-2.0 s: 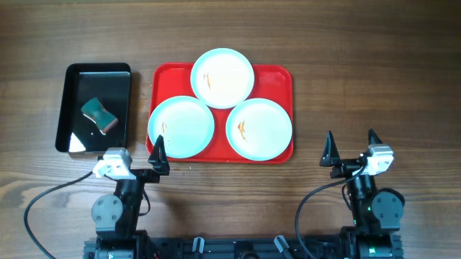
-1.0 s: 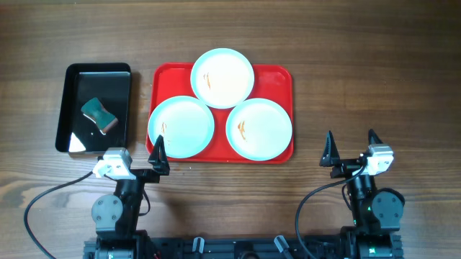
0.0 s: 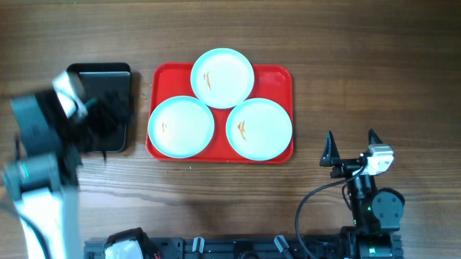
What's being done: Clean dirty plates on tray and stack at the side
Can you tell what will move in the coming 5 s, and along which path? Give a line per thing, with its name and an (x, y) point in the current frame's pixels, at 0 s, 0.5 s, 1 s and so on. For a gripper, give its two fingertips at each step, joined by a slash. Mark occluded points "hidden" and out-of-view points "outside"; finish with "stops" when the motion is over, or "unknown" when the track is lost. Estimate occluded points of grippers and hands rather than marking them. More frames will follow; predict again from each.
green and orange sponge: (99, 116) (99, 116) (100, 116) (101, 117) (102, 119) (105, 122) (104, 119) (118, 109) (127, 111) (143, 116) (168, 125)
robot's left gripper: (99, 121)/(130, 100) (75, 104)/(104, 83) (89, 115)/(105, 99) (102, 115)/(103, 114) (100, 114)/(100, 114) (102, 115)/(102, 115) (100, 112)/(100, 112) (114, 96)/(114, 96) (117, 105)/(118, 105) (140, 106)/(140, 106) (175, 118)/(175, 118)
robot's right gripper: (330, 132)/(369, 130) (330, 132)/(369, 130) (330, 132)/(369, 130) (330, 132)/(369, 130) (330, 132)/(369, 130) (330, 132)/(369, 130) (312, 140)/(352, 123) (285, 82)/(308, 55) (206, 105)/(220, 102) (211, 114)/(215, 113) (211, 117)/(212, 117)

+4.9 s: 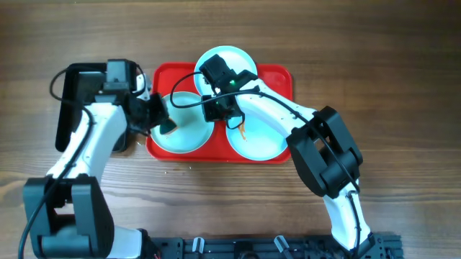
green and orange sponge: (165, 124) (179, 132) (167, 131) (179, 128) (164, 131) (180, 129) (171, 140) (165, 129) (180, 126) (181, 125) (184, 124)
robot's left gripper: (165, 116)/(165, 116) (178, 125)/(178, 125) (156, 125)/(156, 125) (188, 118)/(188, 118) (162, 126)/(162, 126) (191, 125)/(191, 125) (170, 136)/(170, 136) (164, 125)/(164, 125) (177, 121)/(189, 113) (171, 122)/(179, 118) (182, 119)/(183, 119)
robot's right gripper: (212, 116)/(212, 116) (211, 120)/(211, 120) (212, 121)/(212, 121) (212, 122)/(212, 122) (212, 123)/(212, 123) (213, 125)/(213, 125) (213, 126)/(213, 126) (213, 127)/(214, 127) stops

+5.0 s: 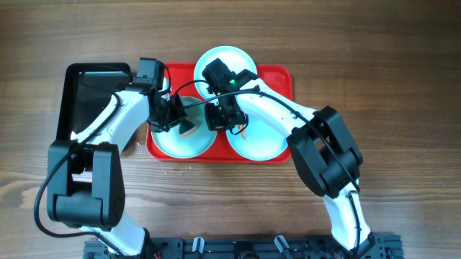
green and orange sponge: (184, 124) (175, 133) (172, 138) (183, 130) (163, 137) (163, 115) (163, 118) (161, 119) hidden hidden (164, 119)
light blue plate: (184, 127) (184, 129) (184, 129) (184, 129) (184, 127) (196, 113) (218, 97) (213, 99) (212, 100) (211, 101) (239, 83)
robot's left gripper: (182, 119)/(183, 119) (187, 118)/(187, 118) (159, 135)/(159, 135) (181, 129)/(182, 129) (151, 127)/(151, 127) (157, 113)/(157, 113) stops
robot's right gripper: (215, 129)/(216, 129) (216, 130)/(216, 130) (215, 130)/(215, 130) (216, 131)/(216, 131) (215, 132)/(215, 132) (229, 100)/(230, 100) (243, 84)/(243, 84) (238, 80)/(238, 80) (221, 90)/(221, 90) (228, 91)/(228, 91) (250, 82)/(250, 82)

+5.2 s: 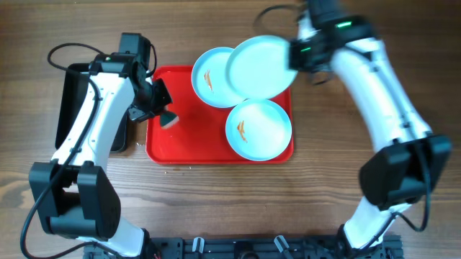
green and orange sponge: (168, 117) (173, 115) (174, 116) (174, 118) (174, 121) (176, 125) (188, 127) (193, 129) (190, 129) (169, 128) (171, 135)
light blue plate: (261, 68) (316, 76) (326, 92) stops
light blue plate: (223, 77) (223, 77) (223, 77) (222, 77) (210, 90) (190, 112) (190, 117) (196, 117) (193, 120) (190, 121) (190, 125)
robot's left gripper: (160, 111)/(161, 111) (168, 110)/(168, 110) (167, 111)/(168, 111) (167, 112)/(167, 112) (167, 112)/(167, 112) (167, 113)/(168, 113) (191, 126)/(191, 126) (198, 118)/(199, 118) (189, 130)/(189, 130) (164, 121)/(164, 121) (195, 124)/(195, 124)
robot's right gripper: (295, 63)/(295, 63) (351, 91)/(362, 102) (239, 73)/(258, 72) (243, 84)/(256, 84) (242, 86)/(245, 86) (212, 110)/(212, 110) (222, 116)/(222, 116) (225, 117)/(225, 117) stops

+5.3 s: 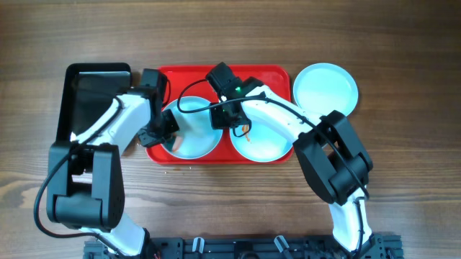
green and orange sponge: (171, 140) (180, 119) (180, 132) (166, 127) (171, 124) (179, 127) stops
light blue plate: (191, 127) (193, 125) (193, 126) (192, 126) (225, 71) (230, 52) (267, 49) (305, 46) (321, 57) (324, 76) (326, 91)
robot's left gripper: (165, 139)/(165, 139) (175, 114)/(175, 114) (192, 130)/(192, 130) (159, 122)/(159, 122) (163, 117)/(163, 117) (172, 122)/(172, 122) stops
robot's right gripper: (222, 123)/(222, 123) (225, 121)/(225, 121) (225, 122)/(225, 122) (224, 122)/(225, 122) (250, 56)/(250, 56) (237, 37)/(237, 36) (244, 44)/(244, 44) (297, 45)/(297, 45) (361, 83)/(361, 83) (355, 92)/(364, 99) (291, 110)/(302, 113)

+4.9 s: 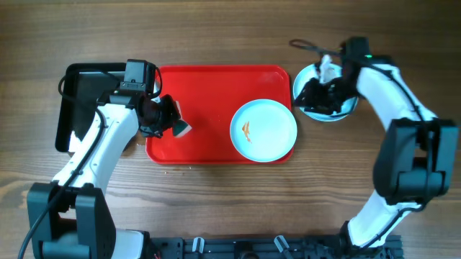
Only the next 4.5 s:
green and orange sponge: (180, 126) (180, 125) (180, 125) (180, 125) (180, 125) (198, 123) (213, 122) (197, 122) (209, 127) (204, 126)
light blue plate: (263, 130) (262, 130) (260, 130) (251, 129) (242, 128) (226, 122) (212, 119) (210, 122) stops
robot's left gripper: (173, 121)/(173, 121) (173, 120)/(173, 120) (173, 120)/(173, 120) (173, 120)/(173, 120) (173, 119)/(173, 119) (185, 117)/(185, 117) (213, 115)/(213, 115) (181, 121)/(181, 121) (217, 114)/(217, 114) (188, 131)/(188, 131)
robot's right gripper: (296, 105)/(306, 109) (295, 123)/(303, 124) (282, 124)/(286, 124) (277, 101)/(287, 99) (276, 113)/(281, 112) (248, 111)/(249, 111) (240, 114)/(240, 114) (241, 119)/(241, 119) (243, 119)/(243, 119) (244, 121)/(244, 121)

